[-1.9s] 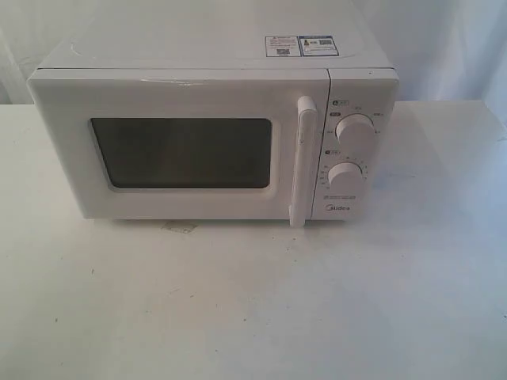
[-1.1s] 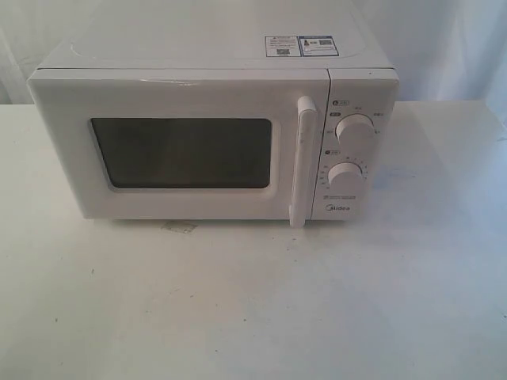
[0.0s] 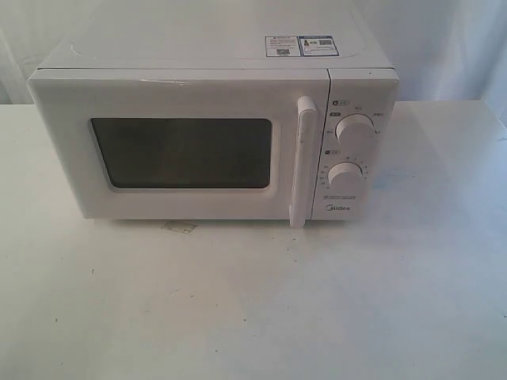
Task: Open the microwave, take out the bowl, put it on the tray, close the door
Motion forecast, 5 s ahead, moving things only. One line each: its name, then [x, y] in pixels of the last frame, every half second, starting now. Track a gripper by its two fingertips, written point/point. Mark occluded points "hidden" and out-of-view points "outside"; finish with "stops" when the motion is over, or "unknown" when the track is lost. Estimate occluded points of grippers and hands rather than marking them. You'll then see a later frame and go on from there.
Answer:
robot's right gripper: outside outside outside [471, 118]/[471, 118] [279, 186]/[279, 186] [350, 128]/[350, 128] [327, 134]/[333, 127] [307, 145]/[328, 121] [275, 164]/[299, 136] [278, 157]/[299, 137] [270, 165]/[289, 144]

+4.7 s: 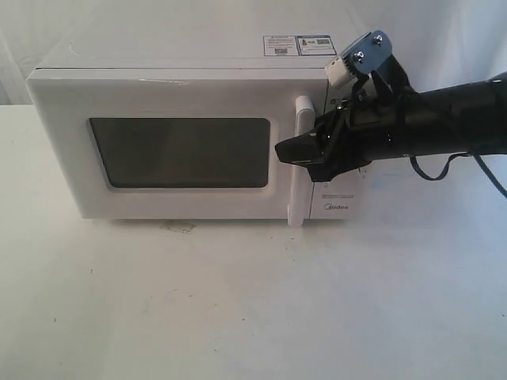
white microwave door: [185, 142] [186, 147] [186, 151] [186, 156] [180, 175] [177, 183] [158, 191] [112, 211] [66, 231] [48, 239] [48, 239]
robot's right gripper: [275, 161]/[296, 142] [266, 182]/[269, 173] [271, 180]/[274, 173] [279, 185]/[293, 165] [274, 248]/[282, 229] [320, 291]/[325, 268] [307, 168]/[307, 168] [288, 182]/[288, 182] [232, 245]/[233, 245] [204, 209]/[204, 209] [214, 204]/[214, 204]

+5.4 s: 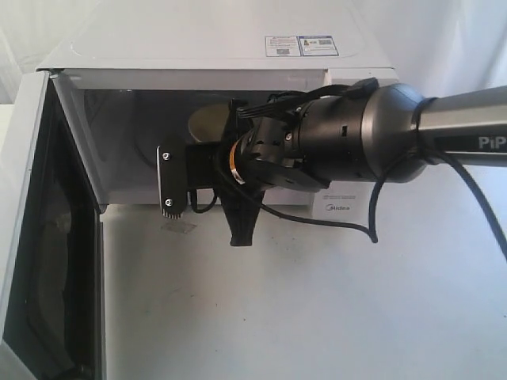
robot's right gripper: [221, 187]/[221, 185] [213, 204]/[214, 180] [212, 200]/[214, 164] [208, 201]/[212, 162] [207, 191]/[212, 153] [204, 188]/[209, 153] [211, 183]/[216, 149] [210, 177]/[215, 143] [208, 170]/[212, 140] [212, 156]/[213, 154] [218, 162]/[221, 150]

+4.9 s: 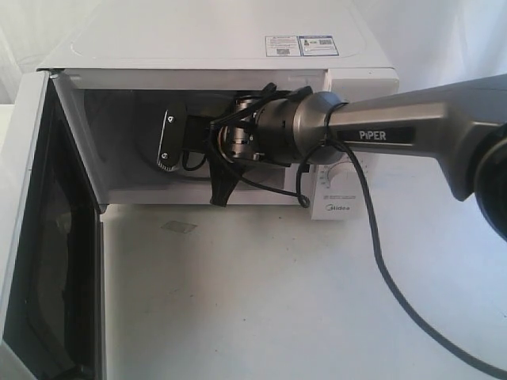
cream bowl: [230, 125] [231, 125] [231, 129] [212, 151] hidden [375, 280] [398, 274] [435, 255] [450, 241] [446, 249] [446, 244]
robot's right gripper: [218, 159]/[219, 153] [219, 171]/[223, 152] [224, 164]/[225, 162] [189, 203]/[190, 200] [240, 251]/[242, 248] [337, 319]/[339, 316] [349, 319]/[352, 316] [380, 261]/[383, 259] [393, 248]/[396, 246] [401, 262]/[404, 260] [395, 256]/[397, 255]

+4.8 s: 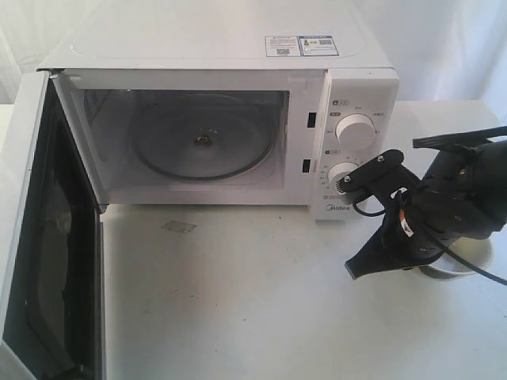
cream bowl: [447, 245] [444, 242] [441, 239] [438, 237] [434, 239] stops
robot's right gripper: [396, 257]/[398, 256] [394, 253]/[396, 251] [394, 257]/[396, 255] [400, 249]/[402, 247] [384, 256]/[400, 248] [385, 233]/[412, 223] [454, 253]/[454, 253] [438, 242]/[438, 242] [433, 237]/[434, 237] [433, 236]/[433, 236] [433, 224]/[433, 224]

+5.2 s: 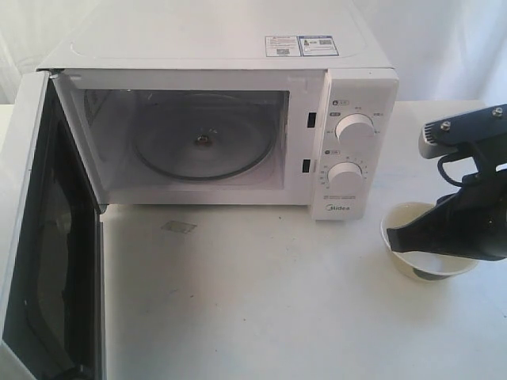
white microwave door: [48, 239] [48, 239] [138, 226] [184, 166] [176, 186] [185, 160] [188, 152] [188, 151] [188, 147] [187, 143] [187, 142]
robot's left gripper: outside outside [25, 121]/[26, 120] outside [25, 116]/[27, 115] [42, 120]/[45, 120] outside outside stops
robot's right gripper: [432, 221]/[432, 221] [434, 219]/[434, 219] [433, 217]/[433, 217] [374, 149]/[374, 149] [367, 119]/[367, 119] [329, 126]/[329, 126] [271, 121]/[271, 121] [258, 120]/[258, 120] [270, 120]/[270, 120] [277, 110]/[277, 110] [301, 103]/[301, 103]

